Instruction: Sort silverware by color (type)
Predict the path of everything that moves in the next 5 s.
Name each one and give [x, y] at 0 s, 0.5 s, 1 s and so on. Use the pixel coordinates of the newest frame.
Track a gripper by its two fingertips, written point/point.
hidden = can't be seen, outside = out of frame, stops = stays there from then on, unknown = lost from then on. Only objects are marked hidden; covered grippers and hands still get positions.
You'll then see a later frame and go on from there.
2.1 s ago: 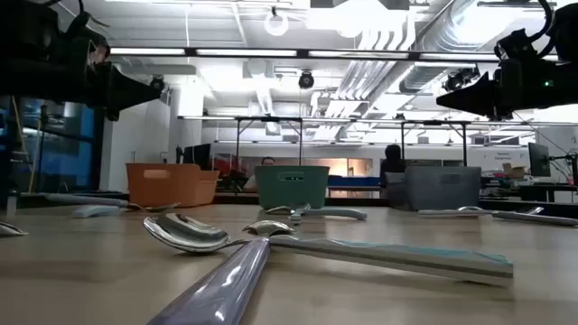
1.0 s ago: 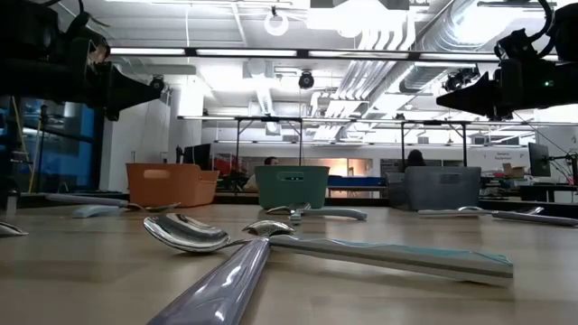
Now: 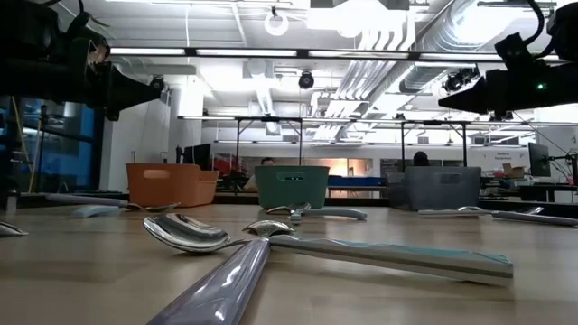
gray-handled spoon: [317, 213] [317, 213] [317, 213] [317, 213] [317, 213] [317, 213] [317, 213] [317, 213] [317, 213] [316, 212] [337, 167]
robot's right gripper: [440, 104]/[440, 104] [442, 105]/[442, 105] [440, 83]/[440, 83] [441, 54]/[441, 54] [426, 82]/[426, 82] [413, 81]/[413, 81] [371, 107]/[372, 111] [339, 175]/[342, 176] [319, 213]/[323, 212] [319, 216]/[320, 216] [323, 206]/[323, 206]

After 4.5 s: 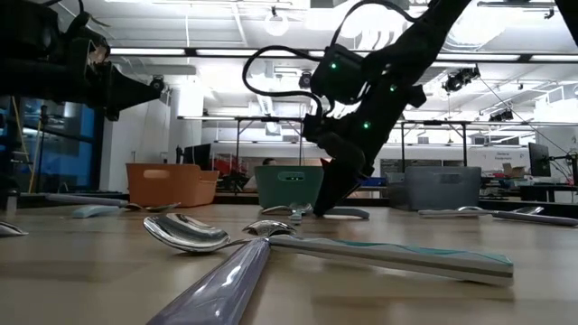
gray-handled spoon: [316, 212] [339, 164] [361, 116] [417, 125] [424, 168] hidden hidden hidden hidden hidden hidden
robot's right gripper: [320, 216]/[320, 216] [321, 201]/[322, 201] [362, 116]/[363, 117] [414, 129]/[416, 128] [423, 168]/[425, 168] [422, 192]/[423, 192] [422, 194]/[428, 192] [428, 145]/[429, 145] [452, 171]/[452, 171] [463, 184]/[463, 184] [465, 182]/[465, 182]

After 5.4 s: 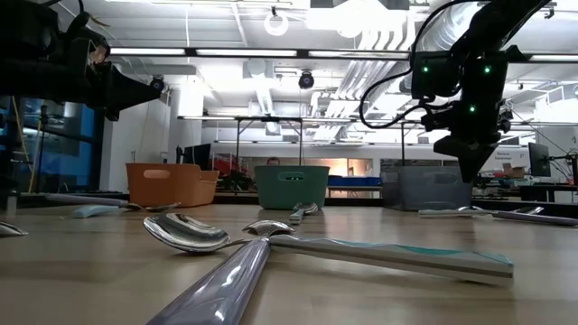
teal-handled spoon: [329, 250] [329, 250] [329, 250] [329, 250] [329, 250] [329, 250] [329, 250] [329, 250] [321, 248] [295, 241] [301, 228]
robot's right gripper: [467, 181]/[467, 181] [463, 174]/[463, 174] [468, 168]/[468, 168] [494, 147]/[494, 147] [415, 138]/[410, 149] [337, 168]/[338, 175] [305, 198]/[313, 205] [292, 193]/[302, 204] [301, 230]/[309, 233] [304, 255]/[310, 254] [288, 231]/[288, 231]

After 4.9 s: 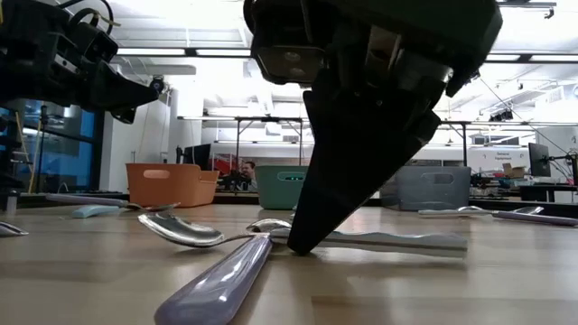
teal-handled spoon: [303, 237] [293, 193] [283, 148] hidden hidden hidden hidden hidden hidden hidden hidden
purple-handled spoon: [228, 274] [222, 274] [215, 274] stops
robot's left gripper: [157, 97]/[157, 97] [158, 97]/[158, 97] [160, 98]/[160, 98] [160, 98]/[160, 98] [160, 97]/[160, 97] [160, 97]/[160, 97] [160, 99]/[160, 99] [159, 102]/[159, 102] [160, 114]/[160, 114] [167, 105]/[167, 105] [167, 107]/[167, 107]
robot's right gripper: [298, 246]/[299, 246] [249, 134]/[249, 134] [275, 138]/[275, 138] [288, 162]/[288, 162] [297, 178]/[298, 178] [296, 191]/[297, 191] [286, 167]/[290, 168] [306, 134]/[306, 134] [393, 121]/[393, 121] [562, 107]/[562, 107] outside

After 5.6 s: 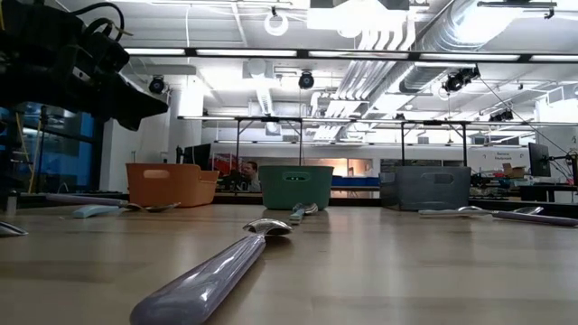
purple-handled spoon: hidden hidden hidden hidden hidden hidden hidden hidden [471, 143] [299, 115] [292, 92]
robot's left gripper: [167, 108]/[167, 108] [167, 108]/[167, 108] [167, 108]/[167, 108] [166, 111]/[166, 111] [166, 111]/[166, 111] [166, 111]/[166, 111] [166, 113]/[166, 113] [166, 111]/[166, 111] [167, 102]/[166, 102] [159, 83]/[159, 83] [166, 74]/[164, 73]
robot's right gripper: outside outside outside outside outside outside outside outside [465, 144]/[465, 144] [300, 117]/[301, 117] [289, 87]/[289, 87]

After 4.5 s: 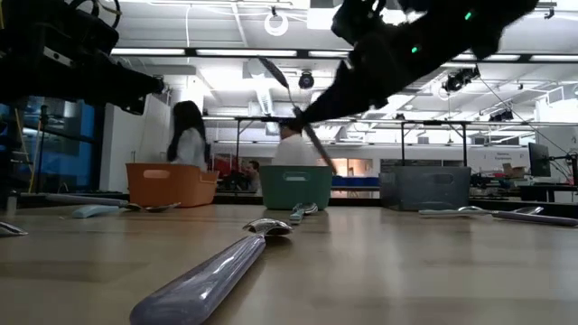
purple-handled spoon: [299, 115] [292, 92] [286, 76] [278, 68] [275, 55] [275, 47] [275, 44] [275, 45] [273, 50] [253, 63] [204, 101]
robot's left gripper: [159, 83]/[159, 83] [166, 74]/[164, 73] [188, 75]/[180, 67] [228, 76]/[222, 68] [271, 84]/[269, 77] [291, 87]/[291, 82] [291, 85]/[291, 83] [291, 87]/[291, 85] [285, 96]/[285, 95] [255, 99]/[255, 98] [186, 123]/[189, 123]
robot's right gripper: [300, 117]/[301, 117] [289, 87]/[289, 87] [288, 81]/[288, 81] [275, 81]/[275, 81] [274, 58]/[274, 58] [274, 47]/[274, 47] [274, 47]/[274, 48] [273, 49]/[274, 51] [274, 51]/[276, 56] [291, 50]/[294, 54] [335, 71]/[335, 71]

